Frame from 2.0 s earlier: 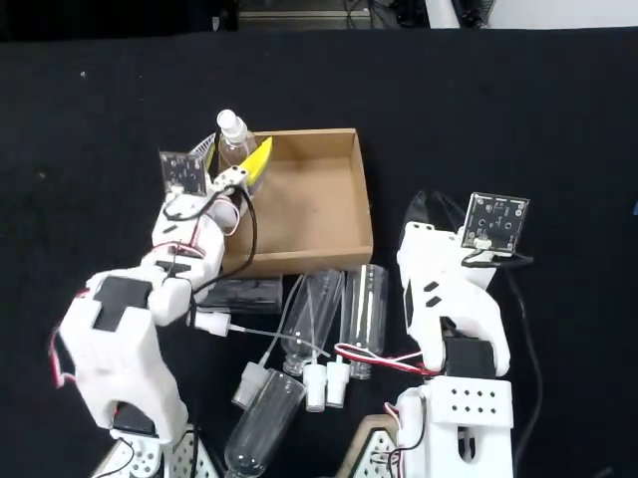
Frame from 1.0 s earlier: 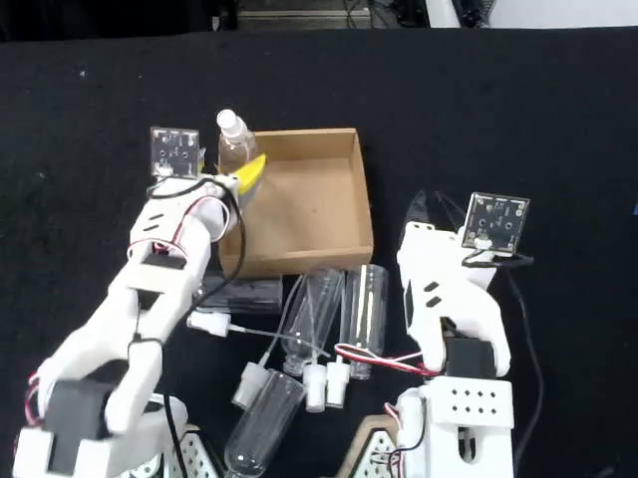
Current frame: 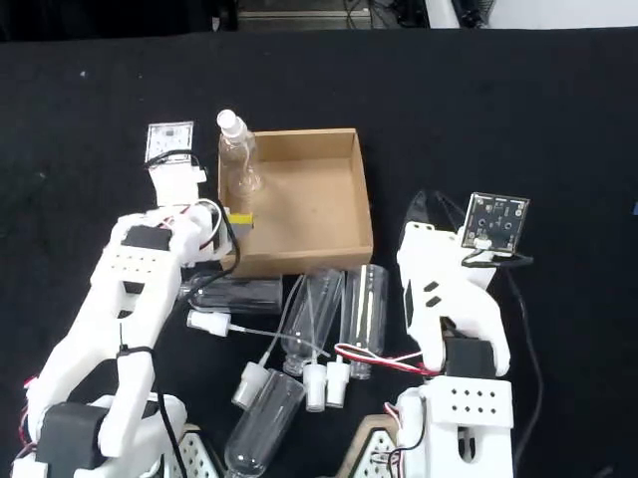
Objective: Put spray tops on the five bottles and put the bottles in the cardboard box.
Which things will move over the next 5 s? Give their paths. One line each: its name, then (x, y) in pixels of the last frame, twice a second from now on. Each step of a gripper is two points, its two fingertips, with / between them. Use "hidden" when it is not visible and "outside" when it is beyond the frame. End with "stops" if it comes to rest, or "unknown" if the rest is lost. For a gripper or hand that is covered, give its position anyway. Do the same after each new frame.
left gripper: (194, 219)/(252, 219) (194, 221)/(241, 219) (197, 223)/(236, 222) (201, 227)/(235, 227) (211, 230)/(237, 231) (215, 231)/(237, 233) (215, 231)/(233, 233) (216, 233)/(227, 234) (215, 236)/(225, 236) (215, 238)/(224, 238) (210, 239)/(218, 239)
right gripper: (422, 190)/(436, 191) (394, 199)/(409, 199) (377, 212)/(392, 211) (369, 228)/(384, 227) (364, 232)/(386, 230) (361, 236)/(390, 233) (359, 238)/(389, 235) (367, 239)/(379, 238) (364, 239)/(373, 238) (364, 239)/(372, 238) (354, 241)/(362, 240)

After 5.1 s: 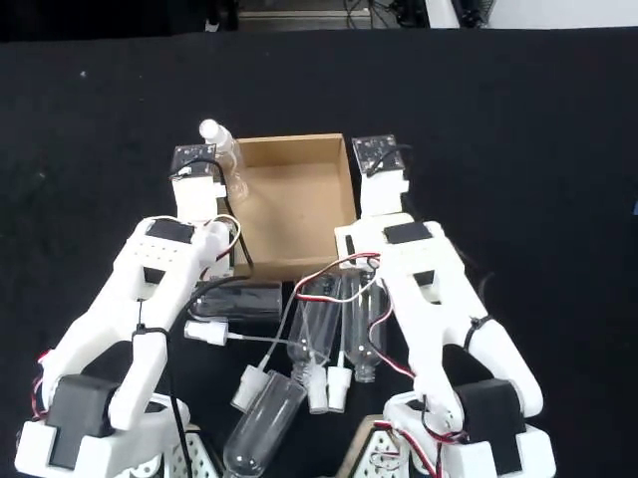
left gripper: (208, 239)/(216, 239) (208, 239)/(216, 239) (210, 241)/(218, 241) (211, 242)/(219, 242) (209, 241)/(221, 241) (203, 236)/(224, 236) (197, 232)/(227, 230) (181, 243)/(219, 241) (152, 277)/(192, 277) (128, 285)/(164, 291) (135, 298)/(171, 304)
right gripper: (352, 242)/(360, 241) (352, 242)/(360, 241) (354, 243)/(362, 242) (356, 244)/(364, 243) (357, 243)/(367, 242) (354, 238)/(371, 236) (351, 234)/(375, 230) (353, 234)/(380, 230) (362, 241)/(387, 237) stops

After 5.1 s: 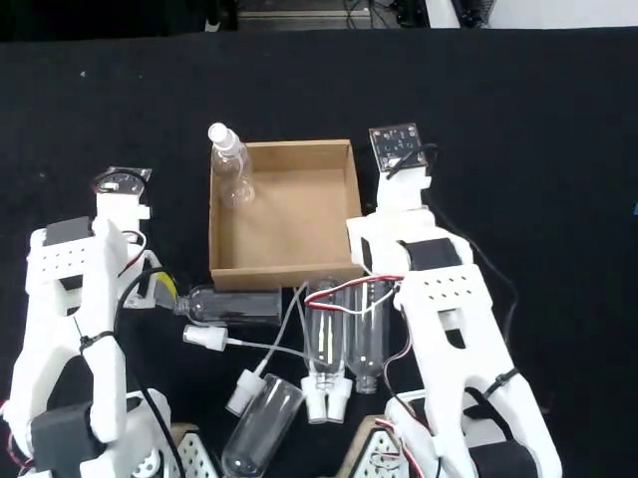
clear plastic bottle: (230, 306) (230, 306) (217, 304) (195, 302) (195, 302) (189, 298) (195, 303) (195, 303) (198, 303) (200, 306) (202, 310)
left gripper: (138, 301)/(174, 307) (141, 302)/(179, 307) (125, 292)/(164, 293) (94, 277)/(134, 276) (157, 297)/(197, 305) (125, 288)/(164, 293) (87, 281)/(122, 278) (126, 286)/(170, 280) (147, 293)/(188, 273) (131, 285)/(172, 266) (116, 277)/(155, 260)

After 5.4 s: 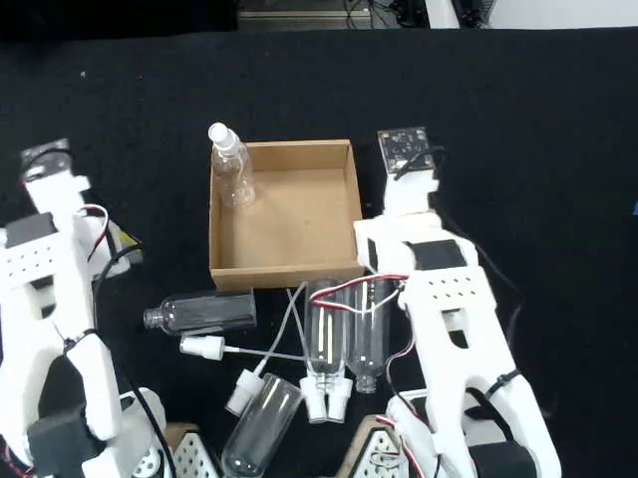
clear plastic bottle: (203, 313) (203, 313) (203, 313) (199, 314) (177, 320) (156, 327) (138, 332) (134, 328) (139, 309) (158, 302) (155, 310)
left gripper: (104, 271)/(142, 255) (142, 280)/(186, 270) (181, 289)/(230, 285) (203, 298)/(256, 299) (158, 307)/(209, 309) (112, 317)/(162, 319) (72, 331)/(118, 337) (51, 352)/(89, 365) (38, 322)/(73, 320) (69, 280)/(101, 259) (93, 292)/(134, 254)

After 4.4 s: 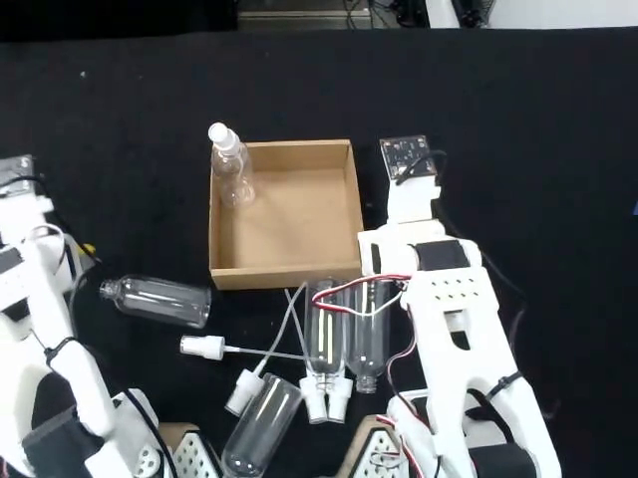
clear plastic bottle: (158, 300) (155, 310) (155, 310) (155, 310) (105, 275) (43, 309) (48, 336) (53, 363) (55, 381) (45, 380) (26, 395)
left gripper: (65, 279)/(96, 260) (88, 285)/(125, 257) (112, 319)/(171, 242) (126, 337)/(166, 276) (78, 295)/(103, 244) (14, 310)/(48, 274) (27, 323)/(67, 312) (39, 336)/(86, 349) (47, 349)/(95, 364) (34, 349)/(75, 359) (8, 366)/(46, 365)
right gripper: (375, 252)/(400, 249) (375, 252)/(400, 249) (375, 252)/(400, 249) (375, 252)/(400, 249) (375, 252)/(400, 249) (391, 250)/(416, 248) (392, 249)/(417, 247) (393, 248)/(418, 246) (393, 248)/(418, 246) (393, 247)/(418, 245) (396, 252)/(421, 250)

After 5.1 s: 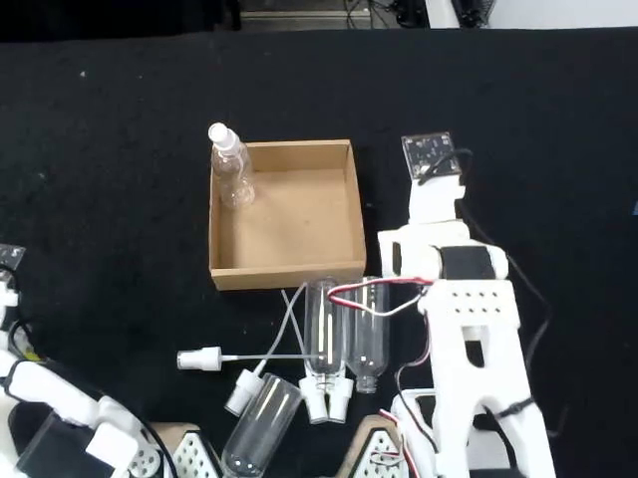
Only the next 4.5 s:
clear plastic bottle: (22, 398) hidden hidden hidden hidden hidden hidden hidden hidden (60, 307)
white spray top: (219, 358) (219, 358) (219, 358) (219, 358) (219, 358) (219, 358) (219, 358) hidden hidden (325, 122)
left gripper: (2, 370)/(40, 366) outside outside outside outside outside outside outside outside (36, 249)/(82, 248)
right gripper: (397, 253)/(422, 251) (326, 293)/(345, 281) (254, 333)/(269, 311) (197, 366)/(207, 337) (198, 373)/(206, 342) (200, 373)/(204, 345) (201, 366)/(205, 344) (211, 323)/(221, 302) (256, 211)/(289, 190) (293, 122)/(344, 100)

